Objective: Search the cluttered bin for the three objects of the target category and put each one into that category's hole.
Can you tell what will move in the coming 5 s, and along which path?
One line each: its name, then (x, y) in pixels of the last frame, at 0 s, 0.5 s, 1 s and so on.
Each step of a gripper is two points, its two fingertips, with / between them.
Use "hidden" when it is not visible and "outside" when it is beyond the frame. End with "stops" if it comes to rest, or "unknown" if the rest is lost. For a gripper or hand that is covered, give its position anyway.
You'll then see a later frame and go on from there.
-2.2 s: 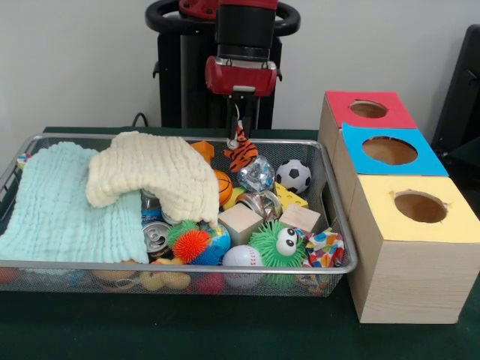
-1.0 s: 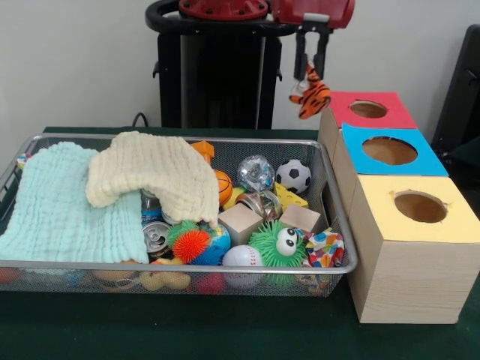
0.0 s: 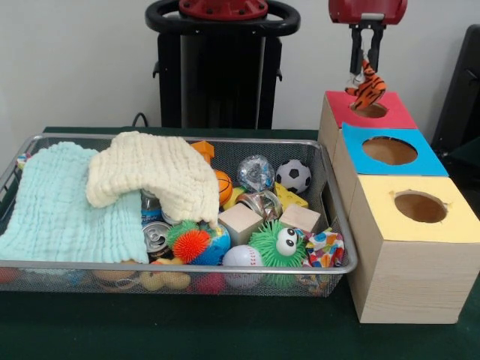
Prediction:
plush tiger toy: (367, 88) (348, 103) (351, 105) (363, 103) (361, 103) (366, 109) (372, 117) (373, 118) (370, 115) (369, 115) (367, 124)
gripper: (364, 71)/(360, 71) (346, 88)/(342, 88) (347, 92)/(344, 92) (359, 89)/(356, 89) (354, 89)/(351, 89) (359, 100)/(356, 100) (374, 111)/(370, 111) (373, 112)/(369, 112) (369, 109)/(362, 109) (373, 107)/(355, 105) (372, 102)/(353, 100)

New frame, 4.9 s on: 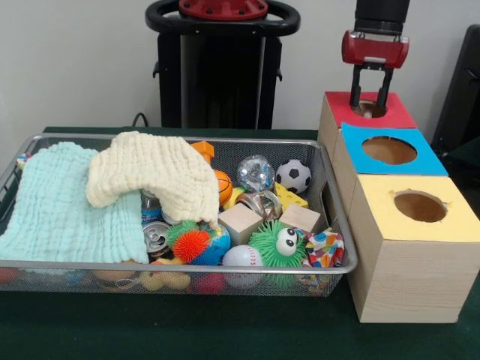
gripper: (373, 104)/(355, 102) (363, 94)/(341, 91) (361, 92)/(339, 89) (328, 90)/(306, 87) (273, 90)/(250, 86) (245, 93)/(221, 89) (228, 104)/(203, 101) (212, 117)/(187, 115) (198, 134)/(172, 133) (183, 147)/(157, 147) (155, 153)/(127, 152)

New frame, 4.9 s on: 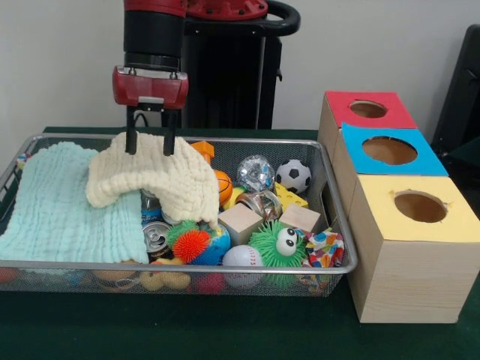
cream cloth: (156, 174) (156, 174) (160, 178) (156, 183) (142, 188) (135, 193) (125, 200) (122, 207) (125, 210) (128, 209) (148, 199)
light blue cloth: (73, 208) (73, 208) (73, 208) (70, 208) (62, 209) (56, 209) (51, 209) (48, 210) (49, 210) (49, 210) (55, 208)
crushed red soda can: hidden hidden (179, 216) (178, 216) (177, 216) hidden (185, 211) (188, 209) (188, 209) (189, 209) (201, 202)
gripper: (161, 152)/(133, 151) (142, 159)/(114, 157) (160, 181)/(135, 181) (153, 201)/(130, 201) (127, 204)/(103, 203) (118, 207)/(92, 206) (109, 220)/(81, 219) (100, 240)/(91, 240) (99, 247)/(99, 247) (102, 244)/(102, 244) (162, 221)/(162, 221)

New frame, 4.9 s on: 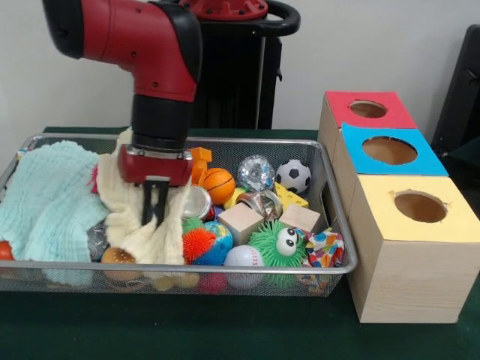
cream cloth: (143, 204) (169, 180) (187, 163) (194, 161) (197, 161) (198, 161) (201, 164) stops
crushed red soda can: (195, 205) (226, 186) (247, 173) (252, 173) (257, 173) stops
gripper: (148, 227)/(148, 227) (199, 199)/(199, 199) (213, 178)/(213, 178) (221, 175)/(221, 175) (235, 175)/(211, 175) (234, 171)/(211, 171) (233, 159)/(208, 159) (228, 151)/(200, 151) (213, 139)/(184, 137) (176, 149)/(147, 146) (137, 163)/(109, 160)

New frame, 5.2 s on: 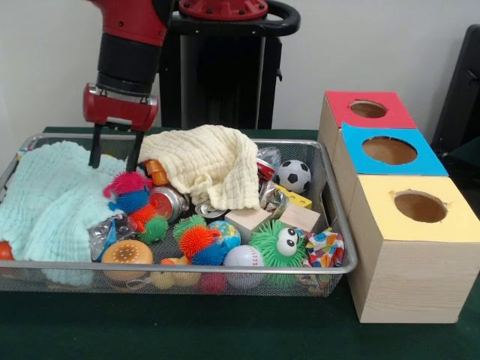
cream cloth: (201, 164) (201, 164) (201, 164) (201, 164) (202, 164) (205, 163) (213, 162) (217, 157) (222, 158) (225, 159) (226, 159)
light blue cloth: (61, 206) (61, 206) (61, 205) (61, 204) (64, 204) (71, 204) (95, 202) (144, 205) (166, 202) (179, 200) (185, 200)
crushed red soda can: (259, 172) (259, 172) (259, 172) (259, 172) (259, 172) (259, 172) (261, 170) (270, 159) (278, 161) (281, 167) (281, 173)
gripper: (126, 168)/(98, 165) (104, 189)/(78, 186) (105, 211)/(79, 209) (94, 212)/(88, 212) (95, 209)/(95, 209) (109, 207)/(108, 207) (142, 200)/(142, 200) (193, 193)/(193, 193) (218, 183)/(217, 183) (229, 181)/(229, 181) (231, 180)/(231, 180)

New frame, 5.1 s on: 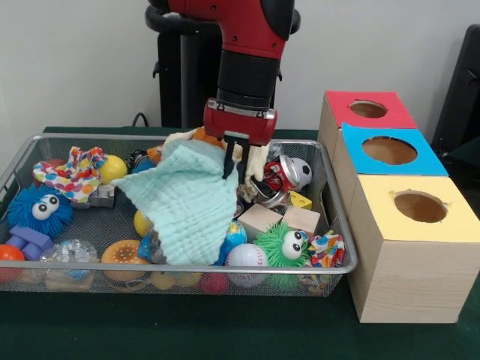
cream cloth: (227, 159) (234, 154) (242, 152) (243, 154) (242, 156) (238, 158) stops
light blue cloth: (185, 200) (204, 195) (216, 192) (214, 193) (204, 196) (171, 200) (173, 208) stops
crushed red soda can: (281, 174) (291, 171) (303, 169) (308, 168) (309, 168) stops
gripper: (233, 179)/(232, 179) (250, 171)/(250, 171) (258, 168)/(257, 168) (256, 171)/(255, 171) (247, 171)/(247, 171) (263, 174)/(237, 169) (264, 170)/(239, 165) (210, 158)/(185, 153) (204, 163)/(178, 158) (204, 172)/(176, 167) (203, 183)/(172, 179)

